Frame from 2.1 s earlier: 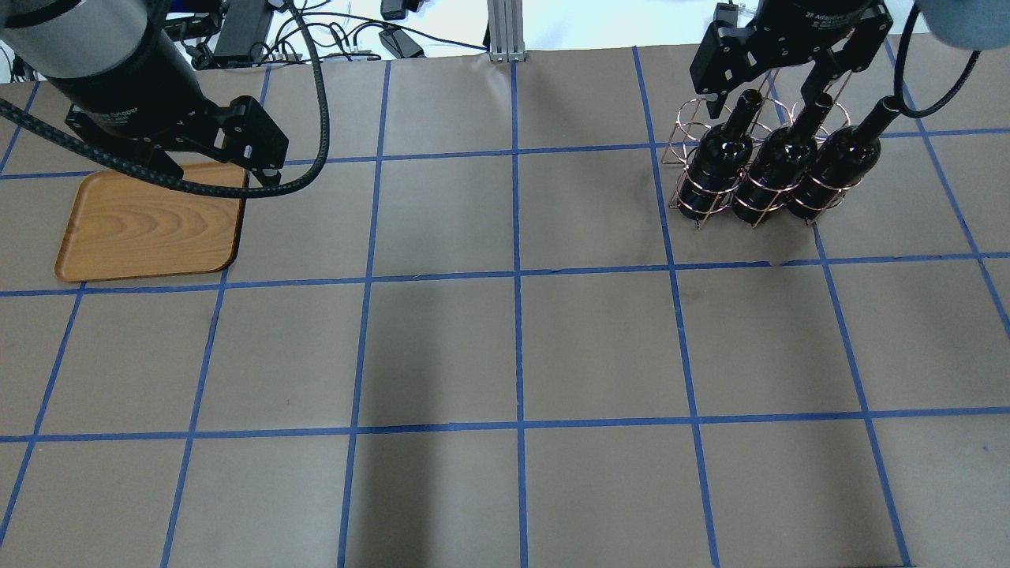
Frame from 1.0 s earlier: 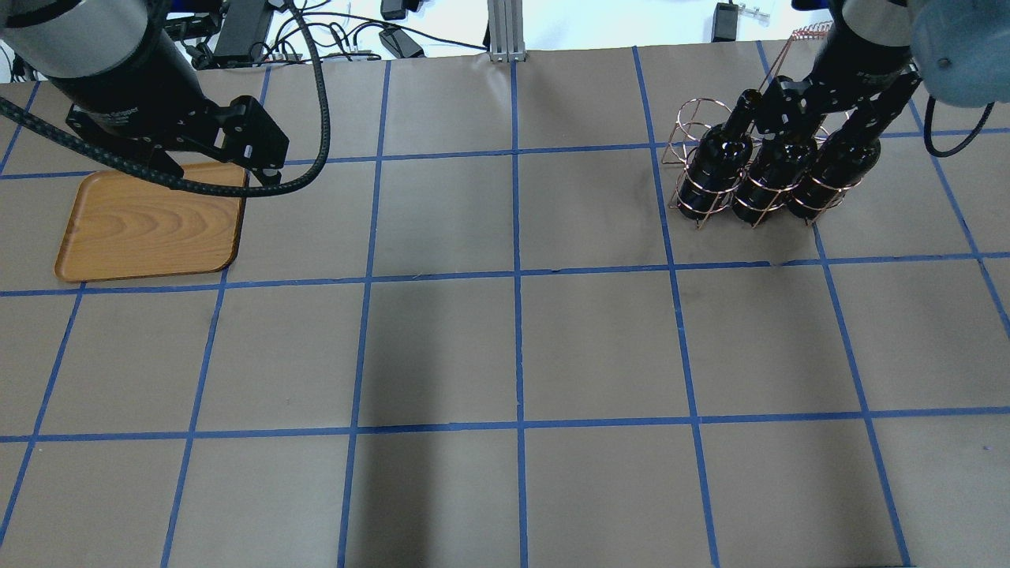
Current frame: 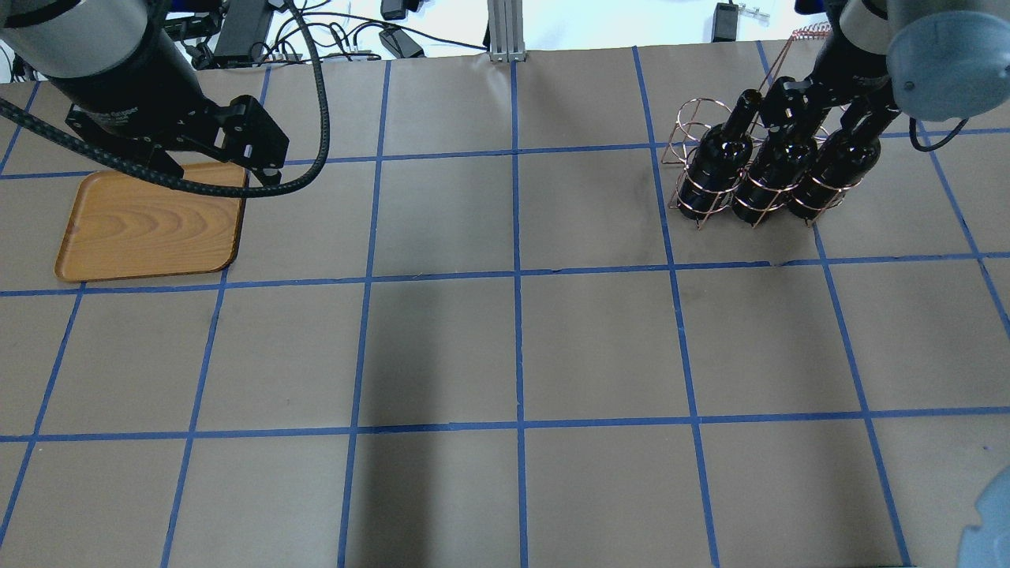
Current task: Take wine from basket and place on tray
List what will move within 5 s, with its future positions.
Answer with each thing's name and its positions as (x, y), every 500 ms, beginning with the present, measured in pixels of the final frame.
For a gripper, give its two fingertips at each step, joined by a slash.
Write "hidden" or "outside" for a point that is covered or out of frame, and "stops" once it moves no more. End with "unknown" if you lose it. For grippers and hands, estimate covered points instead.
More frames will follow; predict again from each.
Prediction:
dark wine bottle: (780, 166) (780, 166) (780, 166) (780, 166) (795, 147) (812, 127) (775, 129) (654, 163) (558, 195) (496, 224) (481, 236)
robot's left gripper: (201, 160)/(286, 165) (200, 161)/(285, 165) (201, 161)/(286, 165) (202, 160)/(286, 165) (203, 160)/(287, 165) (204, 160)/(289, 165) (205, 162)/(289, 166) (202, 164)/(286, 168) (165, 160)/(247, 162) (109, 165)/(192, 161) (109, 174)/(191, 168)
robot's right gripper: (779, 133)/(847, 124) (797, 133)/(848, 126) (799, 125)/(837, 122) (793, 117)/(827, 114) (800, 115)/(823, 113) (826, 66)/(851, 64) (863, 42)/(895, 42) (701, 81)/(732, 84) (534, 135)/(561, 137) (476, 174)/(501, 176) (473, 184)/(497, 185)

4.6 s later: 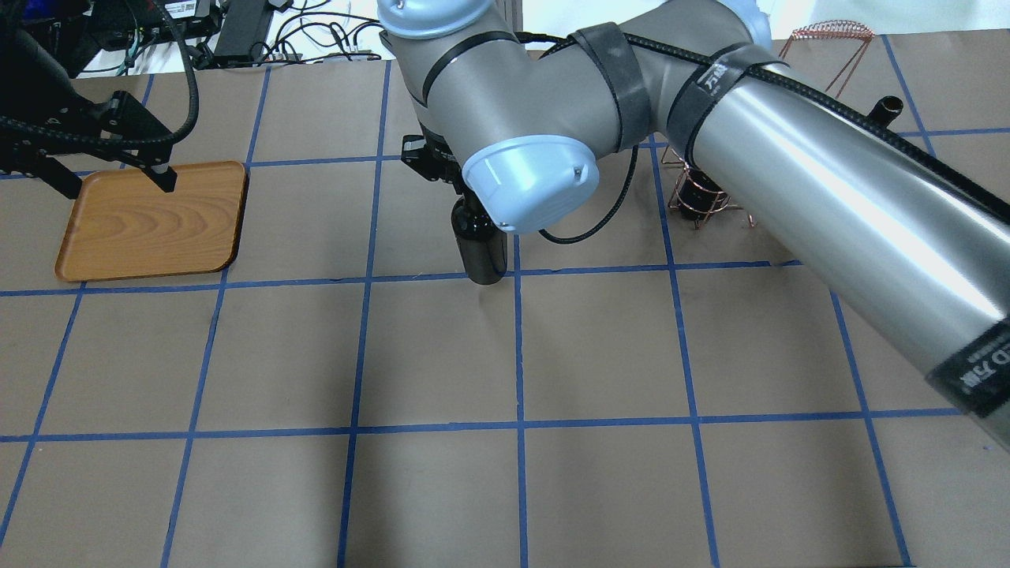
dark wine bottle: (480, 232) (482, 238) (484, 243) (484, 245) (484, 245) (484, 245) (484, 245) (485, 244) (485, 244) (485, 243) (445, 219)
robot's left gripper: (105, 167)/(188, 163) (108, 174)/(191, 169) (107, 173)/(189, 168) (111, 174)/(193, 169) (169, 171)/(249, 165) (307, 161)/(385, 154) (390, 181)/(464, 171) (436, 196)/(503, 187) (453, 201)/(516, 194) (475, 202)/(498, 199) (439, 178)/(463, 175)
robot's right gripper: (472, 178)/(497, 179) (473, 187)/(497, 188) (462, 178)/(510, 181) (562, 103)/(636, 98) (705, 91)/(783, 79) (710, 124)/(792, 109) (709, 140)/(793, 125) (710, 148)/(794, 133) (712, 151)/(797, 137) (721, 114)/(810, 99) (726, 49)/(815, 35)

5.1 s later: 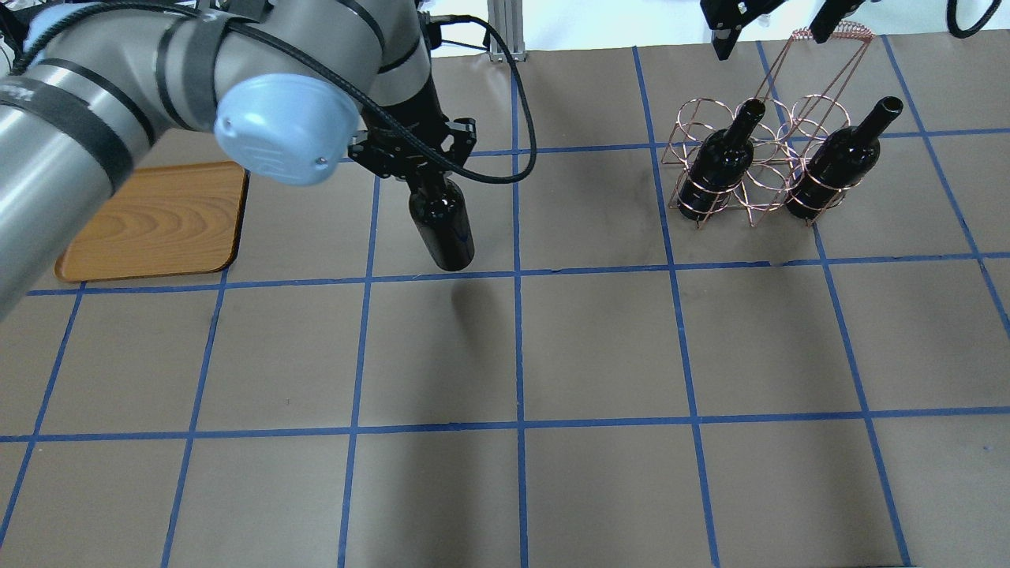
dark wine bottle: (440, 216) (263, 212) (104, 218) (71, 195) (93, 184) (104, 184) (112, 188) stops
robot's left gripper: (426, 173)/(450, 170) (243, 140)/(268, 138) (50, 158)/(74, 158) (29, 136)/(50, 138) (54, 124)/(74, 126) (66, 130)/(86, 132) (74, 136)/(94, 138) (34, 119)/(90, 126) (43, 93)/(109, 102) (173, 104)/(249, 96) (254, 127)/(332, 122)
robot's right gripper: (725, 53)/(814, 39) (721, 101)/(804, 90) (718, 104)/(802, 92) (700, 169)/(784, 156) (707, 89)/(794, 76) (703, 66)/(788, 53) (696, 143)/(778, 132) (695, 151)/(776, 139) (702, 142)/(785, 131) (729, 111)/(815, 100) (731, 110)/(818, 100)

